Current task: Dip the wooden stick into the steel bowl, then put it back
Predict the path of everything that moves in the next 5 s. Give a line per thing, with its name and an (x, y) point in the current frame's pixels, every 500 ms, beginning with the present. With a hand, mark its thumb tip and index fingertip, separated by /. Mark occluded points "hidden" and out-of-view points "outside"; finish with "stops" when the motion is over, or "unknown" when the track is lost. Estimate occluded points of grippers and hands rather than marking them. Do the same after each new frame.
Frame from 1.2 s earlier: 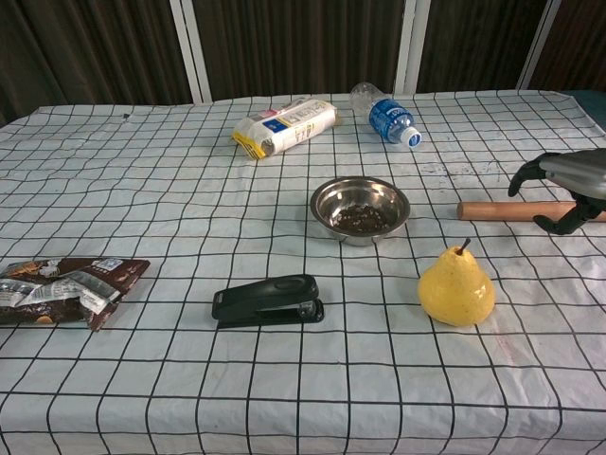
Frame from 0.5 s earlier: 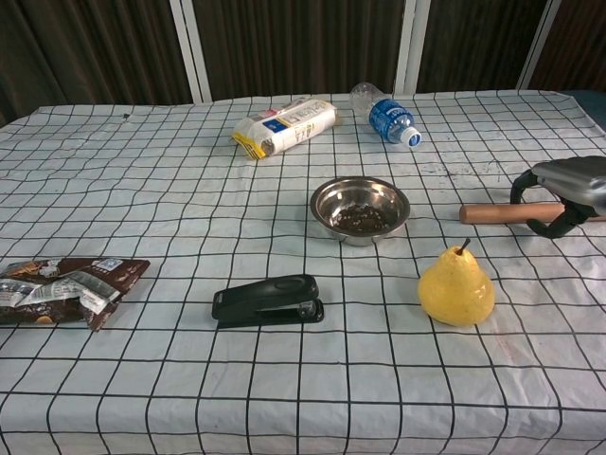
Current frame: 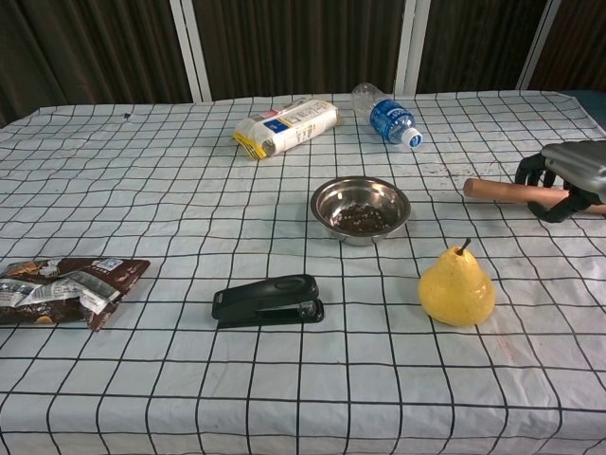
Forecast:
wooden stick: (544, 197) (548, 169) (566, 137) (580, 137) (592, 157) (598, 166) (601, 180) (604, 205) (540, 117) (430, 106) (361, 123)
right robot hand: (529, 204)/(518, 190) (533, 165)/(528, 146) (563, 126)/(547, 124) (588, 124)/(568, 120) (601, 132)/(575, 126) (604, 130)/(577, 120) (604, 133)/(588, 122) (604, 140)/(604, 138) (538, 78)/(518, 74) (416, 77)/(400, 69) (337, 101)/(327, 89)

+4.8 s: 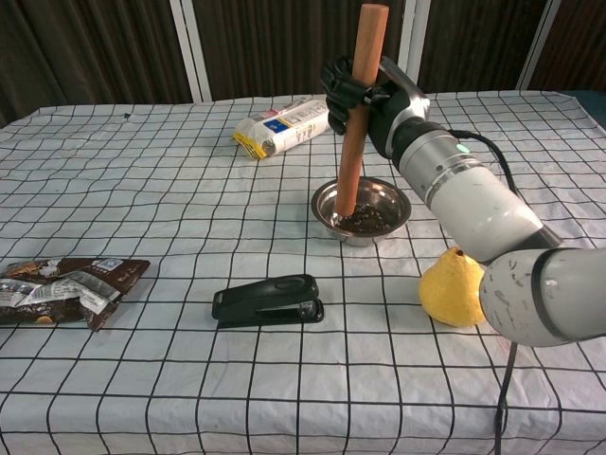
wooden stick: (360, 111) (362, 141) (369, 115) (374, 130) (393, 100) (452, 78) (530, 158) (555, 195) (555, 206) (515, 191) (503, 178)
right robot hand: (337, 86)/(327, 76) (338, 123)/(329, 110) (346, 93)/(336, 82) (352, 108)/(342, 96) (369, 82)/(358, 69) (418, 69)/(409, 55) (476, 157)/(477, 144) (497, 199)/(501, 186) (498, 211)/(483, 155) (518, 209)/(483, 138) outside

